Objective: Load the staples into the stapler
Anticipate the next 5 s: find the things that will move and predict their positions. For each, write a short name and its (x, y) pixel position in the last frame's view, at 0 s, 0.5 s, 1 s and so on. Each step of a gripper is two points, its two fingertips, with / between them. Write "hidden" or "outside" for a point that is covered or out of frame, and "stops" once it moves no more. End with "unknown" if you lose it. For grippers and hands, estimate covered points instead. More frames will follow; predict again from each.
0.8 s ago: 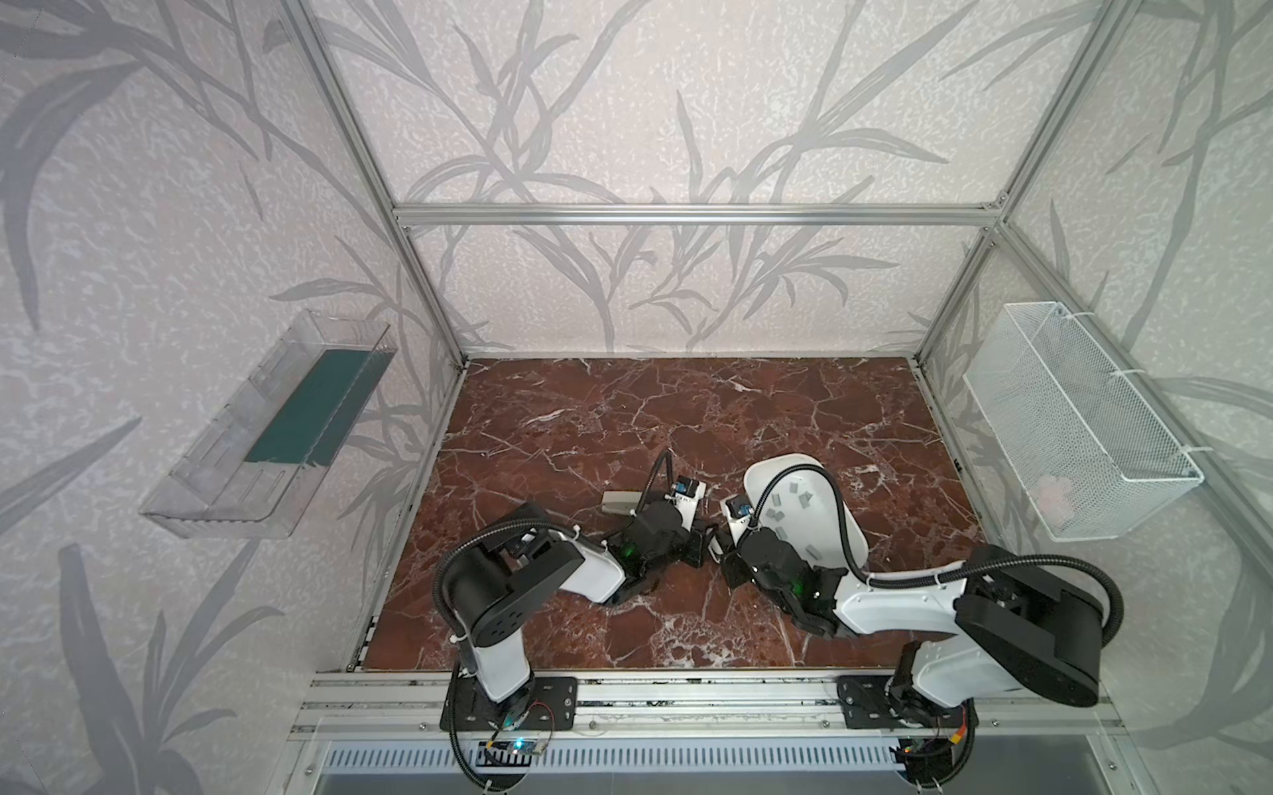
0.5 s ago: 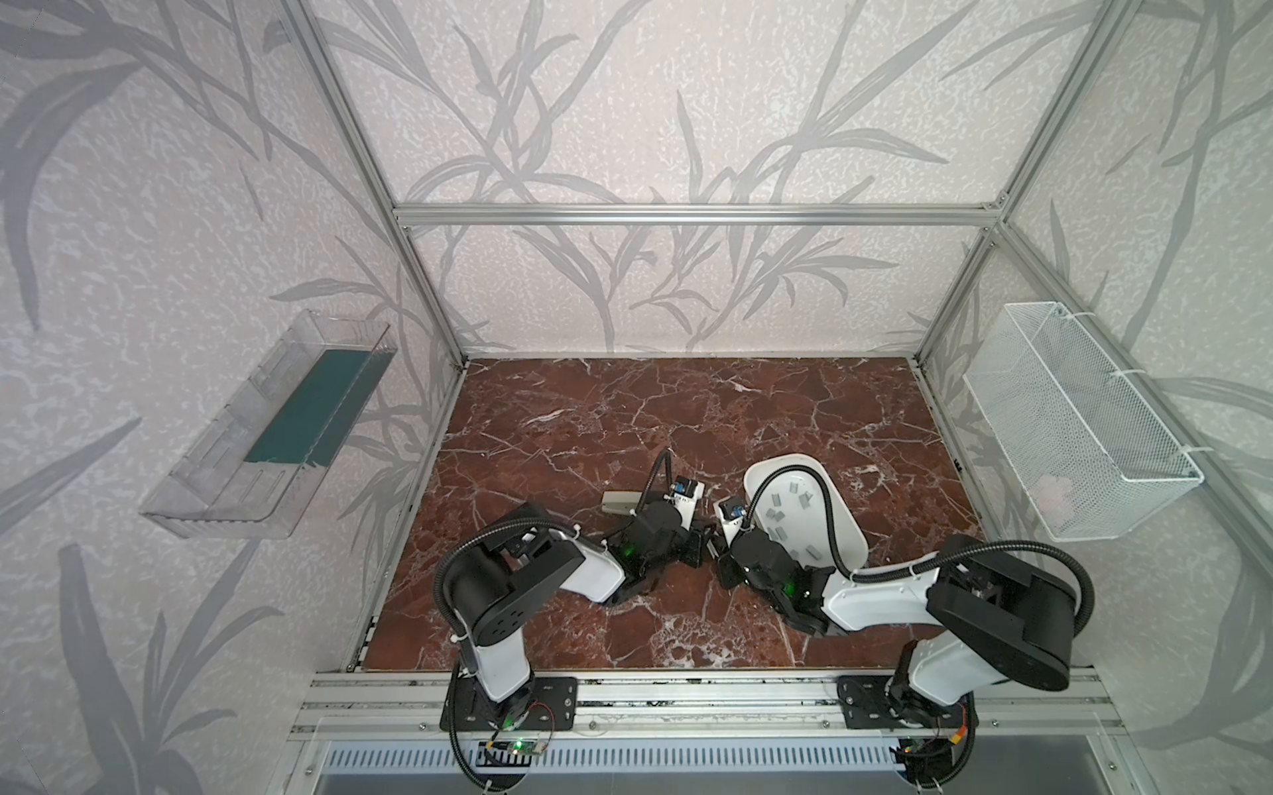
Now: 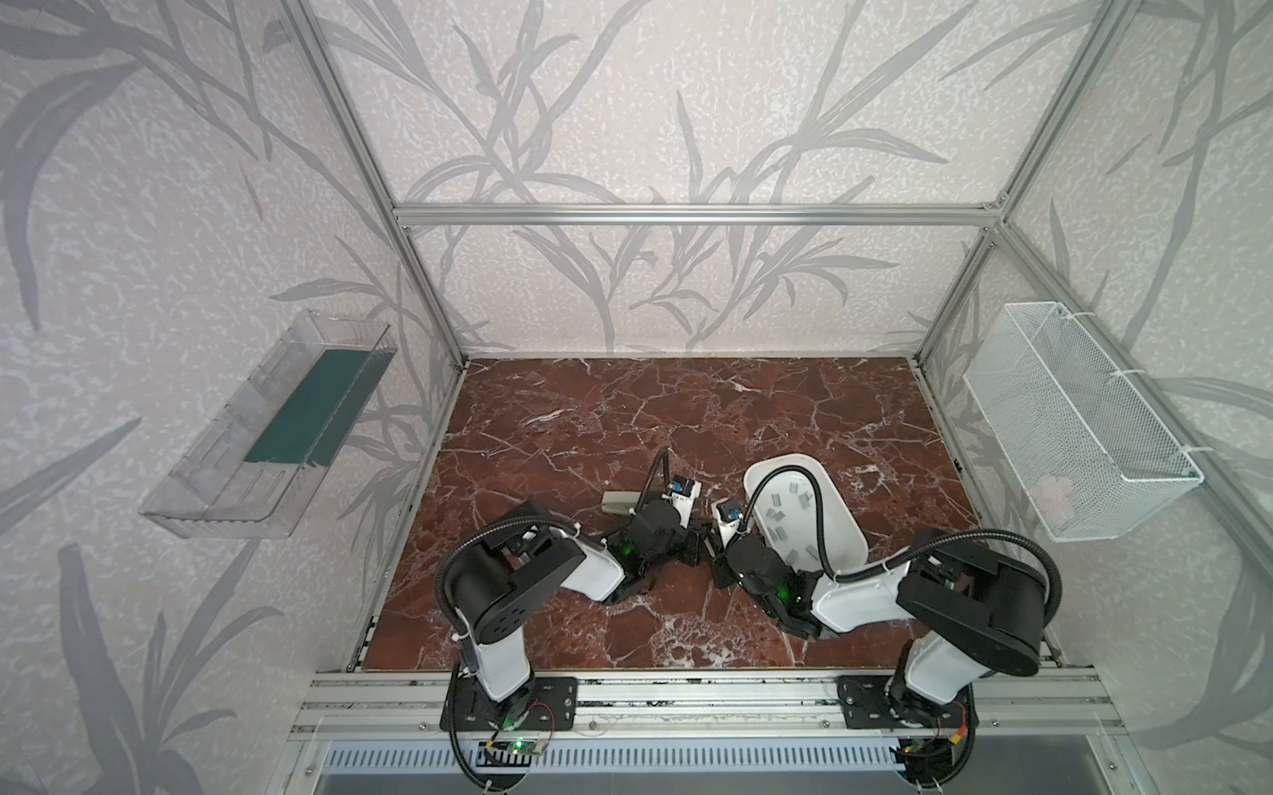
robot's left gripper: (704, 523)/(713, 527) (700, 522)/(709, 526) (703, 517)/(713, 522) (648, 460)/(689, 470) (522, 450)/(570, 441) (491, 480)/(534, 470) (499, 459)/(544, 452) (497, 459)/(543, 451) (482, 468)/(531, 457) stops
robot's right gripper: (707, 538)/(714, 535) (707, 534)/(713, 531) (707, 537)/(722, 530) (752, 463)/(807, 459) (891, 478)/(946, 500) (883, 474)/(936, 494) (850, 463)/(901, 472) (829, 458)/(878, 459) stops

